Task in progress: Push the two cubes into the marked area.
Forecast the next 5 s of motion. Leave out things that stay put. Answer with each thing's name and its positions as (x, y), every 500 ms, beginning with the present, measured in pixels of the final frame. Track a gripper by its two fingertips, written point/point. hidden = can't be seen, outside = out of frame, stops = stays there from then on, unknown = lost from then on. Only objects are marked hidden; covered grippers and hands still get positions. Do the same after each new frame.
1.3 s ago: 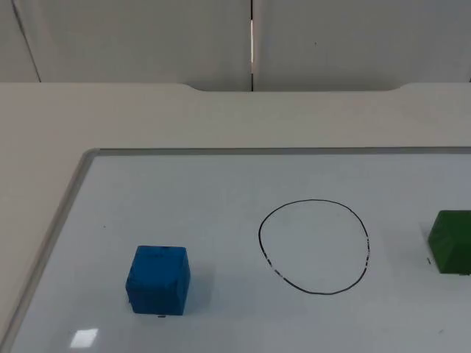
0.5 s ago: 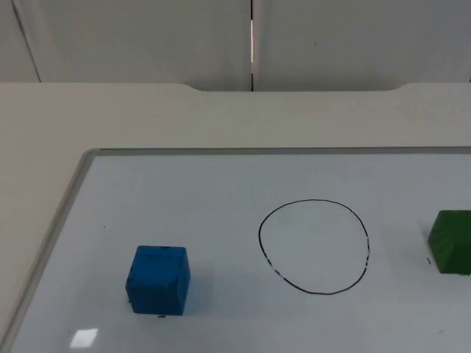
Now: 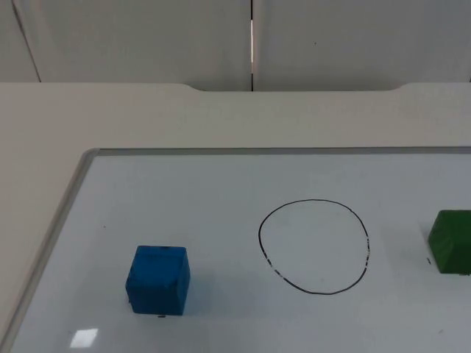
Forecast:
blue cube: (158, 280) (158, 280) (158, 280) (158, 280) (158, 280) (158, 280) (158, 280) (158, 280) (166, 281) (174, 281) (184, 282)
robot's left gripper: outside outside outside outside (37, 233)/(37, 233) (68, 275)/(68, 275) (81, 292)/(81, 292) (106, 288)/(106, 288) (135, 292)/(135, 292) (142, 295)/(142, 295) (150, 303)/(150, 303)

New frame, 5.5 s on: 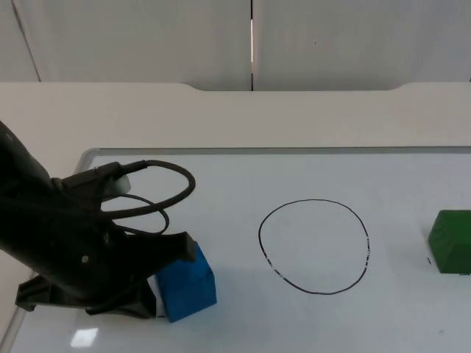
blue cube: (184, 282) (208, 277) (215, 276) (219, 275) (233, 274) (247, 274) (255, 277) (256, 277) (257, 277) (258, 275) (259, 268)
robot's left gripper: (148, 308)/(148, 308) (175, 298)/(175, 298) (181, 289)/(181, 289) (188, 292)/(188, 292) (196, 281)/(196, 281) (210, 279)/(210, 279) (229, 303)/(229, 303) (234, 311)/(234, 311) (238, 310)/(238, 310) (244, 313)/(244, 313) (260, 296)/(260, 296)

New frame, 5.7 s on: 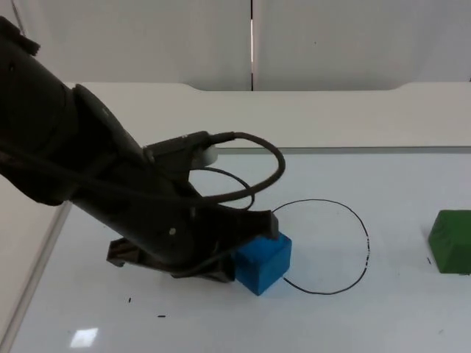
blue cube: (261, 257) (267, 254) (274, 250) (282, 246) (292, 241) (302, 236) (300, 233) stops
robot's left gripper: (232, 275)/(232, 275) (228, 265)/(228, 265) (249, 271)/(249, 271) (255, 274)/(255, 274) (270, 261)/(270, 261) (280, 248)/(280, 248) (273, 239)/(273, 239) (275, 235)/(275, 235) (245, 170)/(245, 170) (135, 104)/(135, 104) outside

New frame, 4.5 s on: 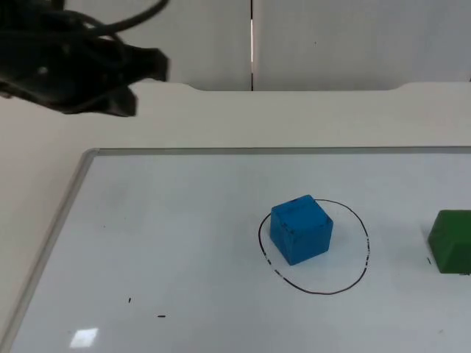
robot's left gripper: (135, 104)/(135, 104) outside outside stops

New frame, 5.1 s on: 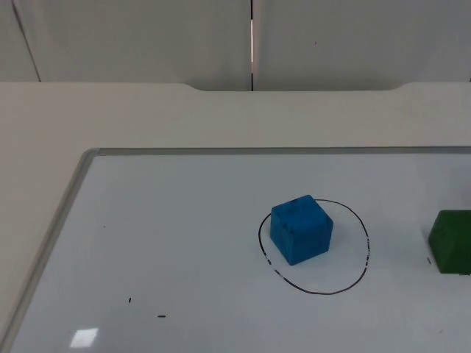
green cube: (460, 241) (460, 241) (460, 241) (448, 242) (441, 242) (434, 242) (416, 240) (407, 238) (397, 237) (382, 236) (375, 235)
robot's right gripper: outside outside outside outside outside outside (453, 249)/(454, 249) (448, 247)/(449, 247) (441, 250)/(441, 251) (419, 243)/(419, 243) (418, 238)/(418, 238)

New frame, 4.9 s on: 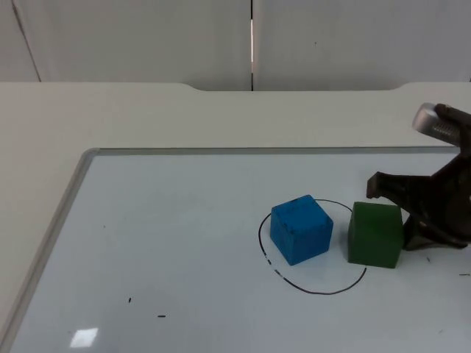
green cube: (375, 235) (375, 235) (370, 234) (357, 232) (345, 231) stops
robot's right gripper: (418, 238)/(418, 238) (417, 237)/(417, 237) (407, 242)/(407, 242) (395, 231)/(395, 231) (382, 226)/(382, 226) (383, 232)/(383, 232) (390, 238)/(390, 238) outside outside outside outside

